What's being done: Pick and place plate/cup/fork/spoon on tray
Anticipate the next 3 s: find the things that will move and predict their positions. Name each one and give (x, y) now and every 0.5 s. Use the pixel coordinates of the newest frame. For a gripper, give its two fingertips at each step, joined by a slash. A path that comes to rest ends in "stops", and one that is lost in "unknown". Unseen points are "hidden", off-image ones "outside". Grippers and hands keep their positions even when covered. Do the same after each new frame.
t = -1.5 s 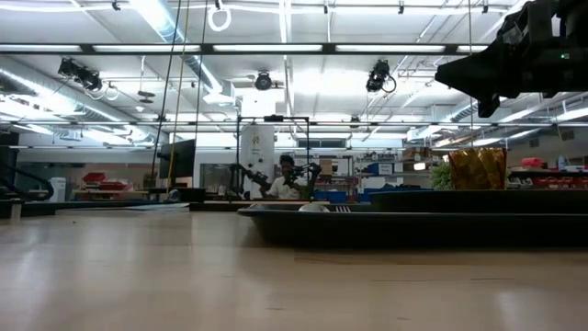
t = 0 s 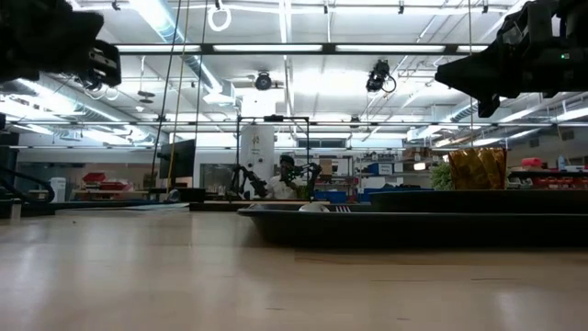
left gripper: (101, 24)/(103, 18) (106, 43)/(107, 38) (107, 37)/(109, 32) (100, 31)/(102, 26) stops

